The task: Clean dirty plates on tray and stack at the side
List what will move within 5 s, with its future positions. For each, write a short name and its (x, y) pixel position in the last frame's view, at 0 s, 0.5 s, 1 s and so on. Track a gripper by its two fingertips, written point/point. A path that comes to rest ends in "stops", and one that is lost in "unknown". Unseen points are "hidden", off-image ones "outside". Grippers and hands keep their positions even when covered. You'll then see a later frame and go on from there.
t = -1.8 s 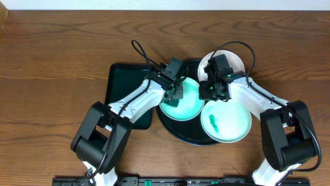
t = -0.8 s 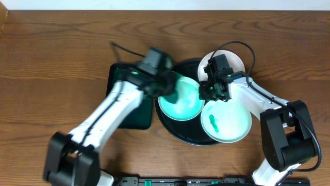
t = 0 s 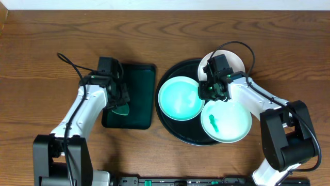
mint green plate: (181, 99) (181, 99) (181, 98) (180, 98) (181, 97) (181, 99) (179, 98) (170, 86) (157, 80) (140, 78) (132, 66)
robot's left gripper: (121, 100)/(122, 99) (119, 101)/(120, 101) (119, 102)/(120, 102) (115, 103)/(124, 101) (114, 98)/(127, 94) (95, 83)/(115, 77) stops
robot's right gripper: (199, 94)/(203, 95) (200, 94)/(202, 95) (201, 95)/(202, 95) (201, 95)/(201, 95) (203, 93)/(203, 93) (204, 95)/(204, 95) (200, 97)/(200, 97) (200, 85)/(200, 85) (170, 76)/(170, 76) (159, 76)/(159, 76) (156, 59)/(156, 59)

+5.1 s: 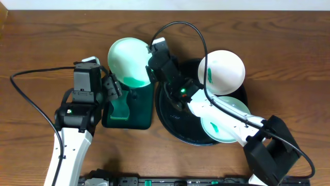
mint green plate: (131, 63) (125, 58) (119, 55) (120, 53) (120, 53) (120, 53) (120, 53) (121, 53) (121, 55) (128, 59) (139, 64)
robot's right gripper: (155, 55)/(155, 55) (147, 48)/(147, 48) (139, 48)/(139, 48) (141, 47)/(141, 47) (141, 47)/(141, 47) (141, 47)/(141, 47) (141, 47)/(141, 47) (141, 47)/(141, 47) (139, 50)/(139, 50) (145, 53)/(145, 53) (163, 60)/(163, 60)

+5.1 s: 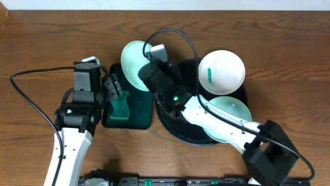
mint green plate: (141, 66) (164, 50) (203, 45) (248, 52) (288, 68) (289, 83) (282, 87) (274, 90) (270, 92) (268, 89) (269, 87)
robot's right gripper: (163, 59)/(163, 59) (190, 45)/(190, 45) (228, 44)/(228, 44) (275, 58)/(275, 58) (319, 80)/(319, 80) (310, 100)/(310, 100) (296, 107)/(296, 107) (290, 105)/(290, 105) (289, 107)/(289, 107) (285, 104)/(285, 104) (288, 101)/(288, 101)

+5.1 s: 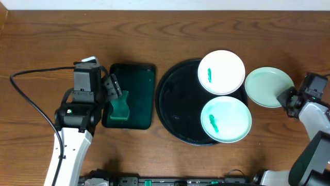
mint plate with green smear: (226, 119) (226, 119) (226, 119) (226, 119) (226, 119) (226, 119) (226, 119) (226, 119) (226, 119) (223, 119) (218, 118)
robot's right gripper: (288, 102)/(288, 102) (284, 103)/(284, 103) (277, 99)/(280, 102) (272, 93)/(283, 104) (246, 111)/(266, 118) (248, 126)/(261, 130) (250, 127)/(252, 128) (249, 127)/(253, 129) (249, 129)/(249, 129) (238, 125)/(238, 125) (226, 115)/(231, 118)

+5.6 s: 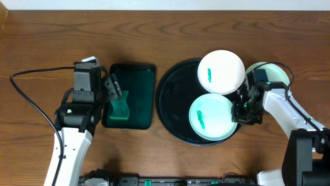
mint plate with green smear: (213, 117) (204, 113) (197, 111) (190, 110) stops
robot's right gripper: (233, 120)/(238, 121) (227, 117)/(227, 117) (213, 114)/(213, 114) (207, 111)/(213, 114) (205, 96)/(214, 97) (203, 95)/(225, 94) (209, 98)/(214, 97) (208, 98)/(211, 97) (208, 99)/(210, 98) (208, 100)/(208, 100) (212, 103)/(212, 103)

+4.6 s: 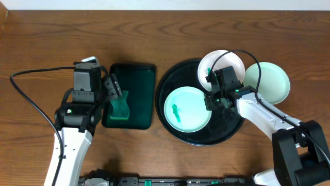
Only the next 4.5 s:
robot's right gripper: (208, 100)/(208, 100) (213, 103)/(213, 103) (214, 104)/(214, 104) (212, 103)/(212, 103) (208, 102)/(212, 103) (202, 100)/(216, 100) (202, 101)/(215, 100) (204, 101)/(213, 100) (209, 100)/(209, 100) (210, 100)/(210, 100)

